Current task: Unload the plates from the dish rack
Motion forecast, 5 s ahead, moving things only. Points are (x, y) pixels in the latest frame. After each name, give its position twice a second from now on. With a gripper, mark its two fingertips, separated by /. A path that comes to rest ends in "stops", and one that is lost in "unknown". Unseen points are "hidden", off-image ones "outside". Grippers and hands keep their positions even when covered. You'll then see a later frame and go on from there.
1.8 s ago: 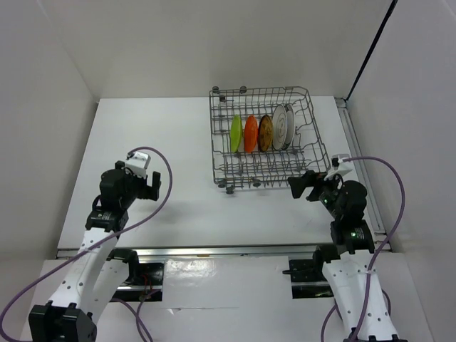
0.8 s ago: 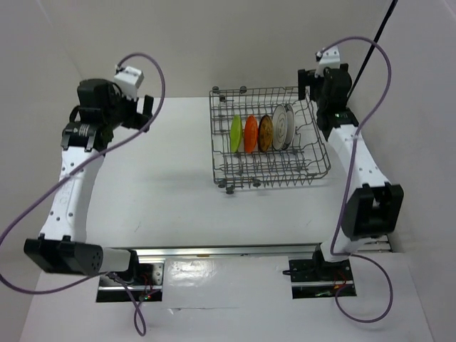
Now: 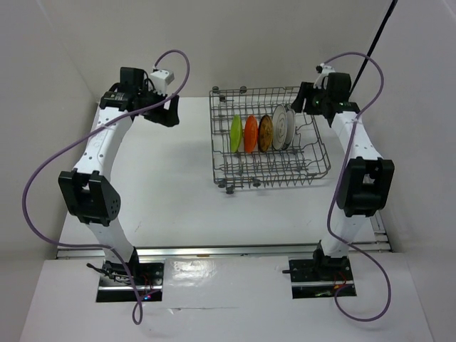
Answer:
white plate with teal lettered rim: (288, 127) (286, 127) (288, 126) hidden (216, 106) (208, 120) (193, 130) (176, 138) (177, 147) (178, 151) (177, 151)
white plate with thin dark rim and centre motif: (280, 128) (278, 128) (279, 127) (279, 127) (279, 127) (279, 127) (279, 127) (279, 127) (279, 127) (279, 127) (280, 110)
robot's left gripper: (160, 114)/(179, 121) (161, 113)/(179, 120) (161, 114)/(179, 121) (164, 114)/(182, 122) (174, 109)/(190, 115) (176, 126)/(188, 128) (182, 130)/(182, 130) (159, 136)/(159, 136) (164, 152)/(165, 151) (161, 156)/(169, 148) (150, 149)/(162, 142)
robot's right gripper: (292, 106)/(305, 107) (287, 118)/(294, 118) (296, 117)/(296, 117) (302, 81)/(303, 81) (239, 86)/(239, 86) (213, 117)/(213, 117) (211, 119)/(212, 118) (222, 89)/(236, 88) (272, 106)/(291, 108) (279, 124)/(290, 125) (288, 122)/(289, 122)

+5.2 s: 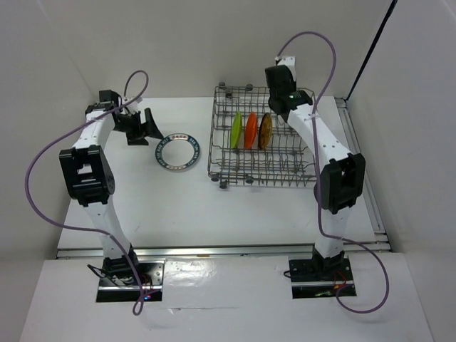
white plate with thin dark rim and centre motif: (280, 100) (214, 76) (188, 113) (183, 118) (172, 136) (177, 150) (180, 153) stops
amber patterned plate: (265, 132) (265, 132) (265, 132) (265, 132) (265, 132) (265, 132) (265, 132) (265, 132) (264, 128) (258, 102) (211, 86)
robot's left gripper: (149, 144)/(164, 138) (164, 119)/(176, 117) (167, 124)/(176, 123) (169, 127)/(169, 127) (157, 144)/(157, 144) (163, 157)/(169, 154) (157, 157)/(170, 156) (155, 157)/(170, 158) (155, 149)/(170, 150) (161, 129)/(175, 131) (168, 114)/(178, 114)
robot's right gripper: (290, 100)/(291, 100) (229, 77)/(230, 77) (203, 113)/(203, 113) (200, 116)/(205, 117) (224, 94)/(237, 93) (233, 96)/(248, 94) (253, 97)/(271, 98) (265, 123)/(283, 124) (270, 134)/(272, 134) (269, 94)/(271, 94) (212, 95)/(213, 94)

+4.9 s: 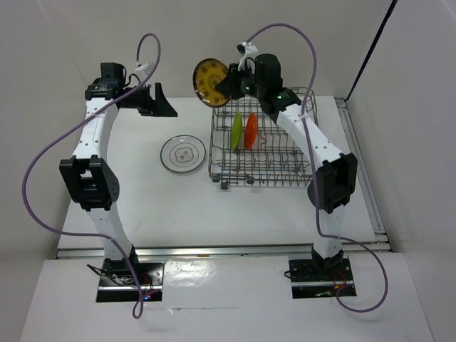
amber patterned plate: (212, 83) (198, 110) (193, 118) (149, 126) (138, 149) (136, 155) stops
orange plate: (251, 131) (251, 131) (251, 131) (251, 131) (251, 131) (251, 131) (254, 125) (241, 87) (200, 113) (191, 125) (141, 126)
robot's left gripper: (168, 114)/(178, 114) (171, 117)/(180, 116) (178, 119)/(179, 119) (138, 131)/(138, 131) (124, 156)/(125, 156) (122, 168)/(128, 161) (110, 159)/(119, 151) (138, 108)/(150, 105) (168, 117)/(175, 117) (179, 126)/(179, 126) (130, 129)/(131, 129)
robot's right gripper: (217, 88)/(219, 87) (200, 116)/(200, 116) (196, 123)/(197, 123) (208, 106)/(220, 107) (249, 108)/(265, 109) (249, 123)/(262, 124) (258, 128)/(260, 128) (253, 81)/(256, 81) (195, 116)/(196, 116) (193, 123)/(193, 123) (203, 105)/(214, 105)

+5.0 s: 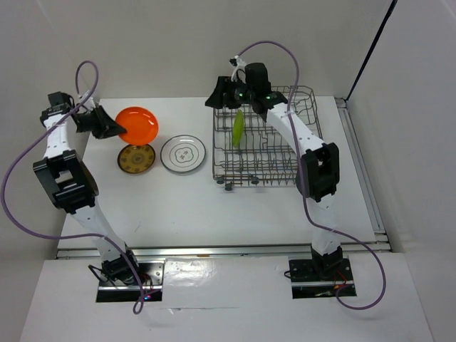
orange plate: (136, 126) (138, 148) (137, 153) (134, 156) stops
lime green plate: (238, 129) (238, 129) (238, 129) (238, 129) (238, 129) (236, 129) (221, 97) (184, 117) (177, 124) (141, 135) (139, 155)
robot's left gripper: (127, 131)/(127, 131) (128, 153)/(128, 153) (123, 162)/(129, 157) (117, 166)/(128, 159) (115, 166)/(127, 160) (111, 159)/(127, 155) (121, 123)/(138, 122) (151, 118)/(164, 119) (166, 121)/(166, 121) (131, 137)/(131, 137) (127, 158)/(127, 158)
robot's right gripper: (206, 104)/(217, 103) (219, 106)/(233, 105) (223, 106)/(238, 105) (235, 105)/(254, 104) (232, 131)/(249, 129) (238, 131)/(242, 131) (232, 102)/(234, 102) (185, 117)/(187, 116) (183, 126)/(183, 125) (207, 115)/(219, 115) (259, 103)/(275, 106)

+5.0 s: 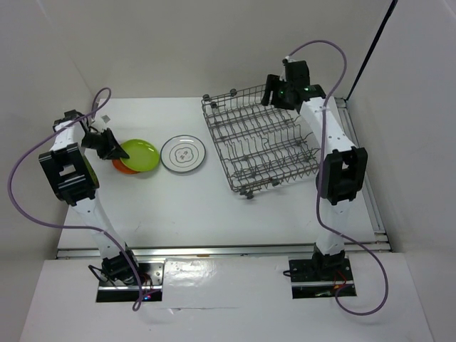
robot's left gripper: (127, 157)/(127, 157) (121, 162)/(126, 158) (114, 160)/(122, 156) (112, 160)/(122, 155) (112, 155)/(122, 149) (113, 154)/(123, 149) (100, 140)/(112, 136) (64, 176)/(82, 173) (98, 127)/(121, 131) (140, 139)/(157, 148) (136, 145)/(153, 153)
robot's right gripper: (263, 103)/(280, 105) (312, 120)/(330, 125) (316, 129)/(335, 133) (322, 141)/(335, 143) (325, 147)/(332, 149) (322, 148)/(333, 151) (327, 120)/(351, 130) (330, 132)/(354, 148) (310, 133)/(333, 145) (312, 142)/(337, 152) (315, 144)/(341, 152)

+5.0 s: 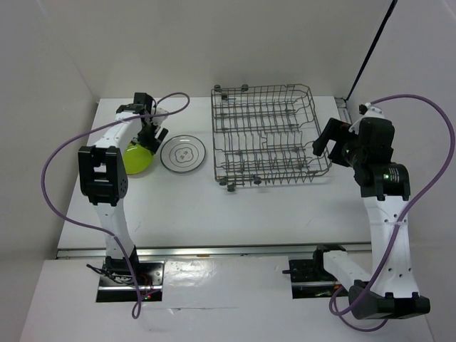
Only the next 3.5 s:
robot's left gripper: (136, 145)/(153, 153) (136, 151)/(153, 159) (133, 150)/(150, 159) (110, 131)/(133, 135) (67, 179)/(97, 177) (63, 195)/(95, 193) (67, 199)/(98, 195) (68, 198)/(99, 195)
robot's right gripper: (315, 144)/(341, 152) (315, 145)/(341, 153) (313, 147)/(339, 155) (315, 151)/(342, 157) (319, 162)/(346, 169) (314, 166)/(341, 174) stops

